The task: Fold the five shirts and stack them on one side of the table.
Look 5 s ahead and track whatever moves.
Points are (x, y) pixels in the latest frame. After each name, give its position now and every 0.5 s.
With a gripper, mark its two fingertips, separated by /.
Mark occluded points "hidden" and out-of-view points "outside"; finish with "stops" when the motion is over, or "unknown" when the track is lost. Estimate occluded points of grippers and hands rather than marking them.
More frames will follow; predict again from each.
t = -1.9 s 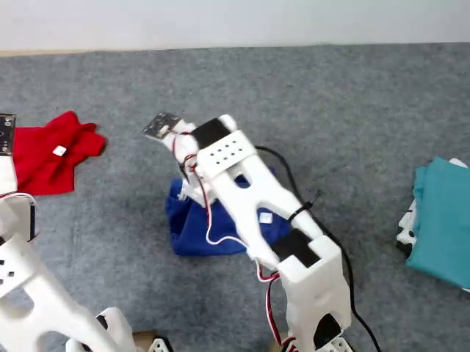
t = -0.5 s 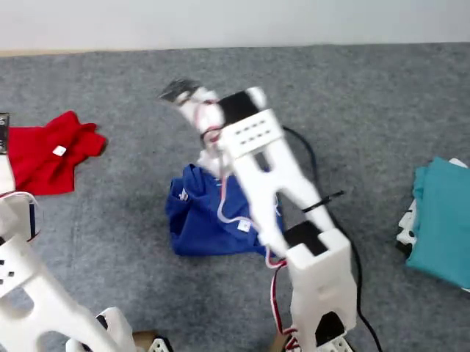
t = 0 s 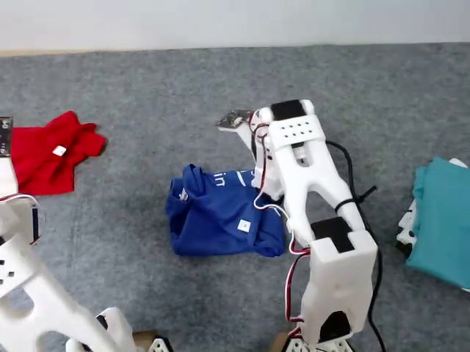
blue shirt with white print: (224, 212) (225, 212) (223, 217) (221, 220) stops
right gripper: (267, 197)/(273, 188) (216, 220)/(221, 212) (208, 213)/(213, 206) (198, 216)/(202, 209) (192, 213)/(199, 205) (203, 193)/(214, 183) (186, 191)/(195, 182) (168, 176)/(176, 167) (166, 182)/(174, 174) (165, 188)/(171, 181) (165, 188)/(171, 181)

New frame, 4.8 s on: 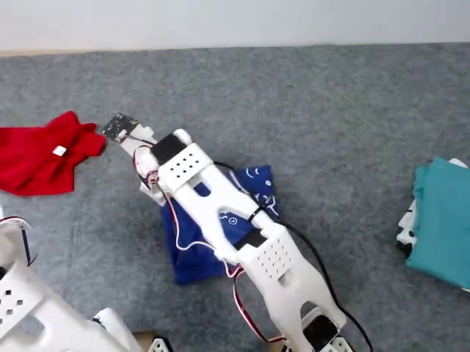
blue shirt with white print: (220, 222) (220, 217) (221, 212) (221, 208) (221, 210) (221, 209) (221, 208) (219, 214) stops
right gripper: (164, 192)/(170, 186) (166, 181)/(172, 175) (169, 170)/(175, 164) (172, 167)/(178, 161) (178, 195)/(184, 188) (180, 215)/(185, 209) (177, 218)/(183, 211) (170, 231)/(174, 224) (168, 231)/(173, 224) (169, 230)/(174, 223) (174, 243)/(178, 236)

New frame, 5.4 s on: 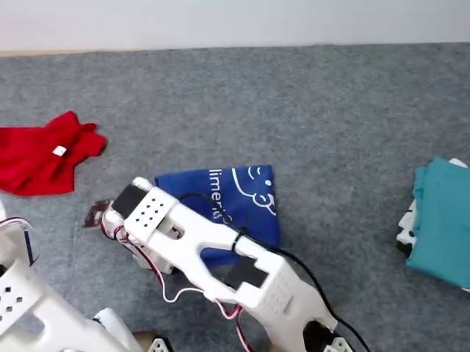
right gripper: (174, 257)/(178, 250) (170, 251)/(175, 244) (171, 254)/(176, 248) (171, 248)/(175, 241) (177, 234)/(181, 227) (183, 229)/(188, 222) (195, 225)/(200, 218) (215, 221)/(222, 214) (236, 217)/(243, 210) (240, 215)/(255, 210) (230, 220)/(259, 213)

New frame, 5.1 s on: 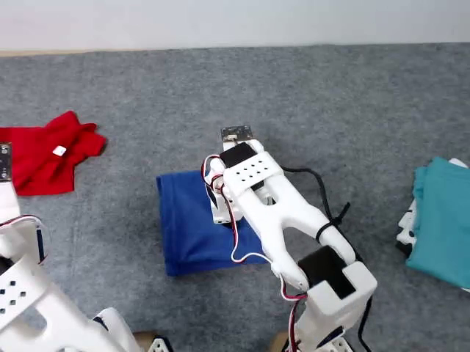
blue shirt with white print: (218, 219) (220, 216) (222, 214) (250, 187) (278, 166) (278, 170) (278, 173) (279, 175) (279, 178) (278, 177) (279, 173)
right gripper: (228, 221)/(260, 214) (237, 219)/(257, 214) (246, 217)/(254, 214) (283, 175)/(291, 171) (304, 158)/(313, 151) (294, 153)/(312, 152) (283, 147)/(311, 153) (276, 157)/(304, 166) (272, 172)/(295, 179) (276, 172)/(290, 177) (284, 170)/(294, 173)

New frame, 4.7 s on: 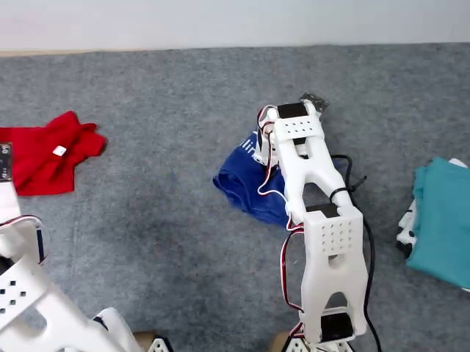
blue shirt with white print: (278, 176) (286, 169) (349, 167) (401, 175) (428, 189) (440, 195) (454, 206) (465, 212) stops
left gripper: (9, 199)/(1, 199) (13, 201)/(5, 201) (13, 201)/(5, 201) (13, 201)/(5, 201) (13, 201)/(5, 201) (13, 201)/(6, 201) (14, 202)/(7, 202) (16, 203)/(9, 203) stops
right gripper: (278, 172)/(289, 176) (296, 169)/(305, 171) (357, 162)/(367, 164) (411, 166)/(420, 169) (440, 183)/(449, 187) (448, 188)/(457, 192) outside outside outside (451, 199)/(465, 207) (444, 206)/(458, 213)

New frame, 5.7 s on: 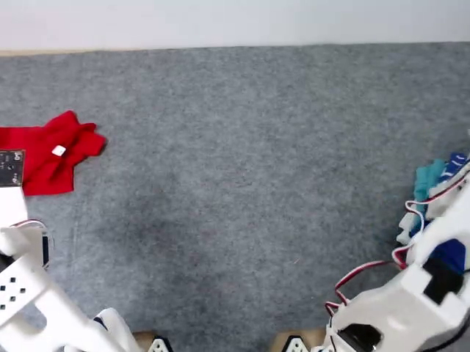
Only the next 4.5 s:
left gripper: (18, 205)/(10, 205) (17, 205)/(10, 205) (16, 204)/(9, 204) (18, 205)/(11, 205) (25, 201)/(18, 201) (32, 198)/(25, 198) stops
right gripper: (434, 216)/(448, 222) (430, 220)/(443, 227) (427, 225)/(438, 231) (461, 213)/(469, 218) outside outside outside outside outside outside

